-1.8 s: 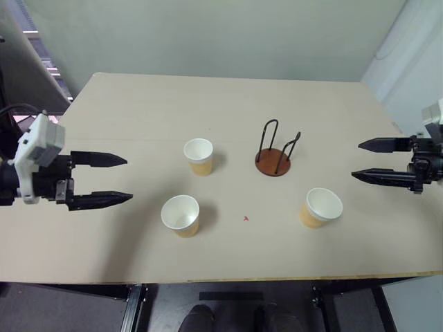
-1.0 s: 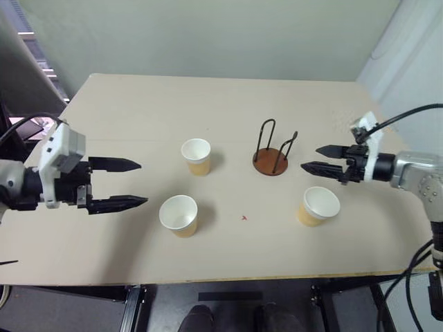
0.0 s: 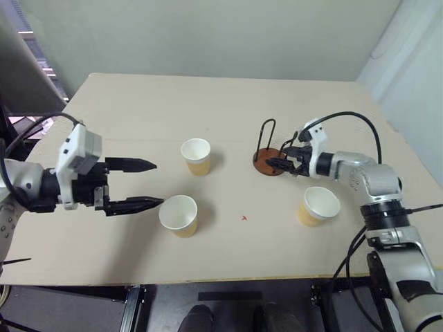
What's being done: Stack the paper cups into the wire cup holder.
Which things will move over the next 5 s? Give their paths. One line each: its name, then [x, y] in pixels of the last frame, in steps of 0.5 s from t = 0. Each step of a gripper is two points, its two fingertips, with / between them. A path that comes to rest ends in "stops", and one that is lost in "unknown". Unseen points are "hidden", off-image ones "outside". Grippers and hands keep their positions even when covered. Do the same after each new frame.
wire cup holder with wooden base: [273, 151] [263, 183] [252, 214] [249, 216] stops
paper cup with tan sleeve: [319, 207] [319, 207] [319, 207] hidden [319, 207] [319, 207] [319, 207] [317, 191] [304, 156] [261, 182] [254, 202]
left gripper: [157, 167]/[165, 201] [164, 176]/[166, 213] [170, 185]/[167, 225] [179, 193]/[175, 233] [186, 195]/[181, 235] [193, 198]/[187, 237] [195, 196]/[193, 233] [189, 193]/[193, 230] [185, 188]/[194, 226] [185, 192]/[195, 228] [182, 189]/[192, 224]
right gripper: [282, 150]/[265, 161] [269, 181]/[261, 189] [257, 212]/[256, 217] [255, 217]/[255, 226] [271, 200]/[276, 227] [315, 200]/[319, 235] [317, 209]/[319, 234] [321, 193]/[317, 209] [316, 160]/[307, 171] [271, 185]/[267, 197] [266, 174]/[271, 205]

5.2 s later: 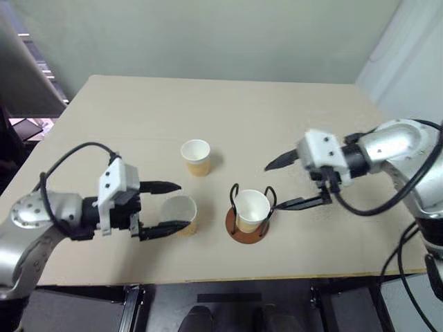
wire cup holder with wooden base: [249, 216] [244, 215] [244, 216] [246, 216] [250, 216] [253, 216] [255, 216] [255, 216] [256, 216] [258, 216] [261, 216]
paper cup with tan sleeve: [251, 210] [246, 210] [246, 211] [247, 210] [253, 211] [256, 211] [259, 211] [259, 211] [260, 212] [262, 211] [266, 211]
paper cup with tan sleeve: [178, 216] [173, 218] [173, 219] [180, 212] [226, 147] [255, 167] [259, 193] [259, 203] [262, 207] [264, 207] [267, 207]
paper cup with tan sleeve: [196, 157] [190, 159] [190, 159] [191, 159] [197, 158] [200, 157] [203, 157] [204, 157] [205, 157] [207, 156] [210, 157]
left gripper: [181, 187]/[191, 222] [179, 185]/[185, 215] [186, 194]/[188, 216] [191, 191]/[195, 201] [240, 122]/[244, 132] [272, 145]/[273, 155] [278, 176]/[277, 184] [281, 181]/[271, 197] [271, 159]/[258, 190] [207, 119]/[211, 146] [211, 131]/[215, 150]
right gripper: [264, 169]/[273, 207] [342, 174]/[335, 212] [329, 181]/[332, 230] [338, 172]/[337, 222] [336, 173]/[333, 222] [335, 180]/[330, 228] [340, 186]/[333, 233] [341, 185]/[333, 232] [339, 183]/[330, 228] [337, 182]/[330, 228] [335, 186]/[327, 232]

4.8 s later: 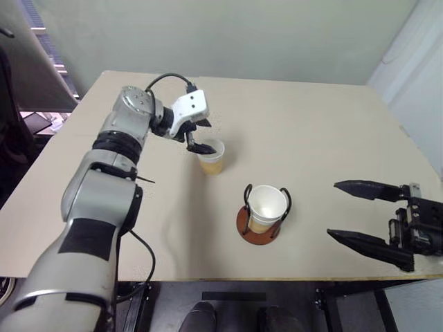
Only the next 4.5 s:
paper cup with tan sleeve: [210, 156] [209, 159] [227, 148] [261, 165] [270, 188] [265, 192] [269, 199] [269, 202] [264, 202] [262, 201]
left gripper: [212, 127]/[217, 152] [210, 137]/[212, 147] [229, 127]/[230, 131] [271, 139]/[271, 144] [285, 163]/[284, 167] [280, 170]/[278, 175] [291, 163]/[275, 184] [251, 162]/[235, 191] [174, 167]/[169, 195] [141, 172]/[142, 199]
right gripper: [334, 185]/[327, 231] [336, 189]/[327, 234] [338, 192]/[329, 237] [342, 192]/[332, 238] [345, 196]/[333, 242] [347, 198]/[332, 243] [346, 197]/[330, 243] [355, 190]/[342, 232] [370, 178]/[364, 212] [372, 174]/[369, 204]

